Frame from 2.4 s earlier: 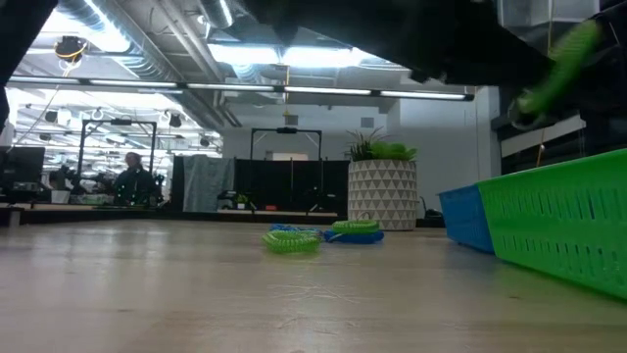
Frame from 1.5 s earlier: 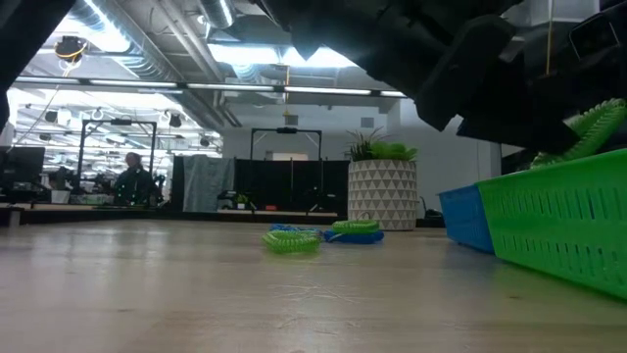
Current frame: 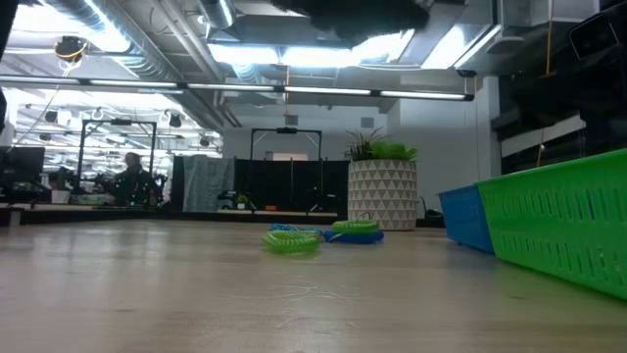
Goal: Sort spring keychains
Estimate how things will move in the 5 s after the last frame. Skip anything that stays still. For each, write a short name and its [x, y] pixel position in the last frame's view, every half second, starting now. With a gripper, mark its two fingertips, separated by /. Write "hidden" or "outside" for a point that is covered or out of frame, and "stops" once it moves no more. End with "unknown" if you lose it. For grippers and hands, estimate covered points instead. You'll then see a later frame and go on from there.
blue spring keychain: [291, 230] [291, 230] [291, 230] [291, 230] [291, 230] [291, 230] [291, 230] [291, 230] [291, 230] [291, 231] [284, 219]
left gripper: [429, 18]/[417, 10] outside [346, 42]/[337, 36] [327, 100]/[321, 93] [285, 161]/[293, 153] [250, 216]/[270, 207] [255, 231]/[273, 221] [267, 228]/[284, 219] [267, 234]/[282, 223] [269, 236]/[282, 228] [265, 224]/[275, 218]

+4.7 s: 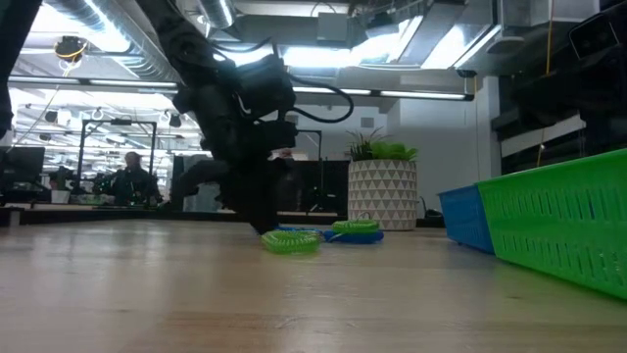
blue spring keychain: [292, 231] [279, 210] [313, 144] [357, 52] [375, 19] [430, 23] [474, 67] [485, 103] [489, 135] [493, 166] [496, 183]
left gripper: [267, 236]/[277, 230] [264, 215]/[273, 210] [304, 147]/[310, 141] [356, 51]/[355, 45] [379, 16]/[375, 10] [436, 19]/[432, 14] [481, 67]/[481, 62] [491, 106]/[492, 100] [493, 139]/[495, 133] [495, 171]/[497, 166] [502, 189]/[500, 181]

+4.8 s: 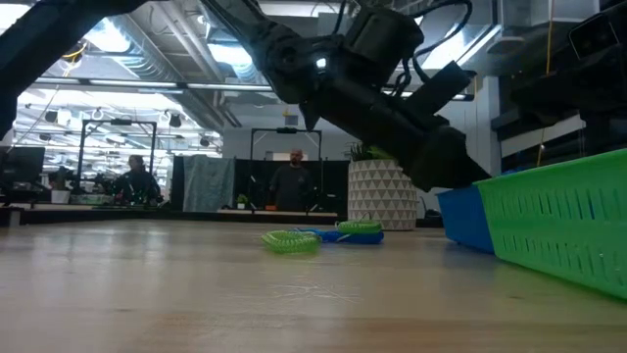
green spring keychain: [290, 239] [290, 239] [290, 239] [290, 239] [290, 239] [290, 239] [290, 239] [290, 239] [279, 234] [269, 229] [287, 144]
left gripper: [498, 187]/[500, 183] [508, 192]/[500, 178] [487, 146]/[494, 139] [426, 125]/[433, 119] [341, 98]/[348, 91] [299, 124]/[309, 115] [286, 186]/[301, 175] [272, 247]/[293, 234] [263, 238]/[278, 228] [253, 229]/[264, 222] [275, 142]/[282, 136]

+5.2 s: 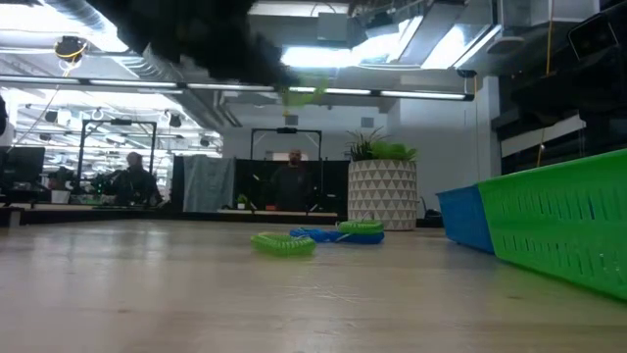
green spring keychain: [303, 88] hidden hidden [400, 1] [443, 14] [488, 41] [544, 81] [582, 107] hidden hidden hidden
left gripper: [293, 86]/[299, 79] outside outside outside [455, 12]/[452, 5] [482, 34]/[481, 25] [541, 78]/[540, 68] [573, 111]/[572, 101] [551, 125]/[556, 114] [529, 139]/[540, 128] [473, 150]/[483, 140]

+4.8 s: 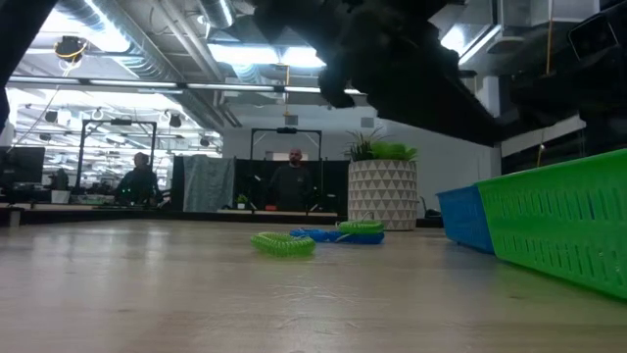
green spring keychain: [360, 227] [360, 227] [360, 227] [360, 227] [360, 227] [362, 227] [362, 227] [362, 227] [363, 227] [371, 228] [381, 229]
blue spring keychain: [353, 236] [353, 236] [353, 236] [353, 236] [353, 236] [353, 236] [353, 236] [354, 236] [354, 236] [360, 236] [367, 236]
left gripper: [493, 146]/[505, 135] [443, 155]/[451, 148] [387, 169]/[392, 164] [376, 193]/[369, 191] [364, 218]/[346, 218] [361, 220]/[343, 222] [363, 220]/[344, 223] [359, 224]/[345, 224] [355, 228]/[346, 226] [365, 225]/[362, 221] [378, 220]/[383, 214]

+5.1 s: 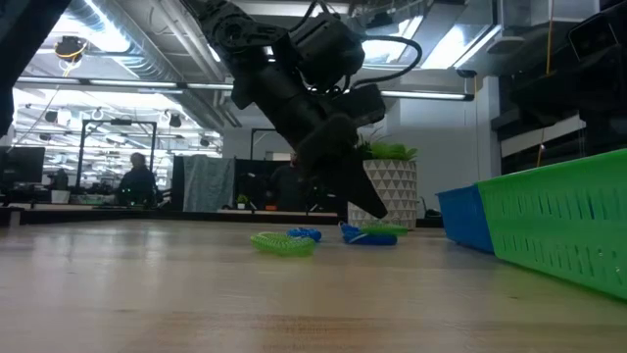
green spring keychain: [383, 229] [383, 229] [383, 229] [381, 227] [388, 223] [399, 190] [423, 146] [494, 133] [565, 121] hidden hidden
left gripper: [380, 219]/[387, 213] [379, 223]/[386, 217] [378, 227]/[385, 222] [374, 229]/[381, 224] [384, 222]/[391, 217] [400, 184]/[406, 179] [429, 137]/[434, 131] [501, 122]/[502, 115] [574, 107]/[570, 100] [621, 144]/[614, 137] [623, 177]/[606, 165]

